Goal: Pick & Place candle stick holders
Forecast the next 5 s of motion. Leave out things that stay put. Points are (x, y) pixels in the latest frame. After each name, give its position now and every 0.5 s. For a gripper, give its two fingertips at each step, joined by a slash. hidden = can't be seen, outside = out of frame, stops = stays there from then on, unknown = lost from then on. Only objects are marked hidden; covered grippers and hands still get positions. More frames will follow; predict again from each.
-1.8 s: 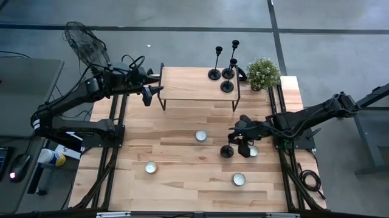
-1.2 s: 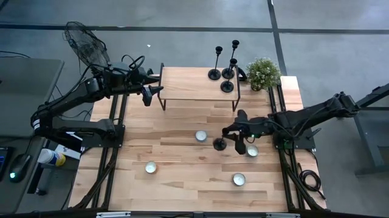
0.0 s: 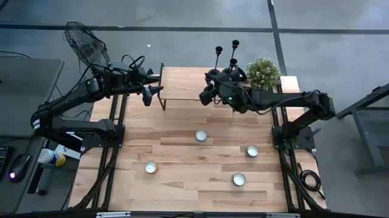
robot's right gripper: (206, 79)/(211, 76) (208, 76)/(212, 74) (209, 76)/(213, 74) (208, 76)/(212, 74) (210, 77)/(214, 75) (210, 77)/(217, 73) (216, 79)/(224, 74) (226, 90)/(232, 84) (232, 108)/(237, 101) (241, 119)/(246, 113) (249, 128)/(254, 122)

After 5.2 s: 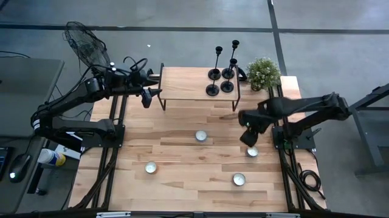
robot's right gripper: (248, 138)/(253, 132) (259, 149)/(264, 143) (258, 147)/(262, 143) (256, 147)/(260, 144) (256, 147)/(260, 144) (256, 149)/(260, 145) (257, 149)/(260, 146) (257, 149)/(259, 147) (256, 148)/(258, 146) (257, 149)/(259, 147) (259, 148)/(260, 148)

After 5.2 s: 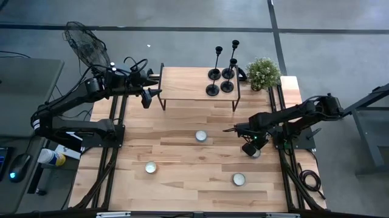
white candle in blue tin: (255, 153) (253, 151) (247, 146) (242, 142) hidden hidden hidden hidden (185, 121) (182, 118) (181, 116)
robot's left gripper: (158, 82)/(162, 90) (158, 82)/(162, 90) (161, 88)/(163, 96) (161, 87)/(163, 96) (161, 87)/(163, 96) (160, 86)/(162, 95) (163, 99)/(161, 108) (161, 102)/(160, 110) (170, 105)/(167, 118) (179, 108)/(177, 124) (182, 109)/(180, 124)
robot's right gripper: (260, 149)/(260, 148) (258, 147)/(258, 147) (252, 142)/(252, 142) (245, 139)/(245, 139) (225, 134)/(225, 134) (206, 122)/(206, 122) (199, 118)/(199, 118) (193, 123)/(193, 123) (189, 116)/(189, 116) (189, 115)/(189, 115) (187, 113)/(187, 113)

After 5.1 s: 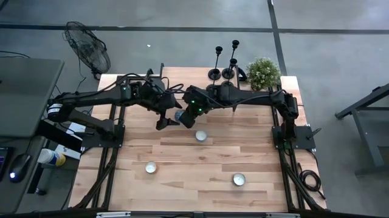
white candle in blue tin: (181, 116) (177, 114) (176, 113) (176, 113) (176, 113) (176, 113) (176, 113) (176, 113) (175, 108) (173, 103) (169, 97)
robot's left gripper: (182, 109)/(180, 125) (183, 109)/(180, 125) (182, 108)/(180, 125) (182, 108)/(180, 123) (182, 109)/(180, 121) (182, 109)/(180, 122) (182, 109)/(180, 122) (181, 109)/(180, 122) (179, 102)/(180, 115) (178, 96)/(180, 108) (168, 86)/(172, 97)
robot's right gripper: (186, 112)/(186, 112) (183, 110)/(183, 110) (181, 108)/(181, 108) (182, 108)/(182, 108) (182, 109)/(182, 109) (182, 109)/(182, 109) (182, 110)/(182, 110) (183, 111)/(184, 109) (191, 107)/(193, 105) (203, 99)/(206, 96) (209, 100)/(211, 97)

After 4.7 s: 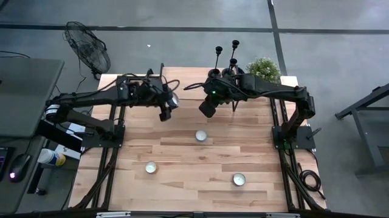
white candle in blue tin: (173, 101) (166, 94) (169, 86) (175, 77) (177, 74) stops
robot's left gripper: (174, 93)/(178, 105) (167, 84)/(171, 95) (171, 80)/(176, 89) (175, 70)/(184, 77) (175, 68)/(185, 73) (176, 66)/(186, 70) (174, 68)/(184, 72) (174, 69)/(185, 73) stops
robot's right gripper: (207, 99)/(209, 96) (212, 106)/(214, 102) (221, 115)/(223, 111) (224, 122)/(226, 119) stops

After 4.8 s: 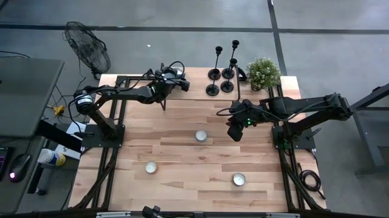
robot's left gripper: (175, 72)/(185, 76) (174, 73)/(185, 77) (175, 73)/(185, 78) (175, 74)/(186, 79) (176, 70)/(188, 77) (179, 66)/(190, 74) (183, 74)/(189, 78) (187, 81)/(188, 81) stops

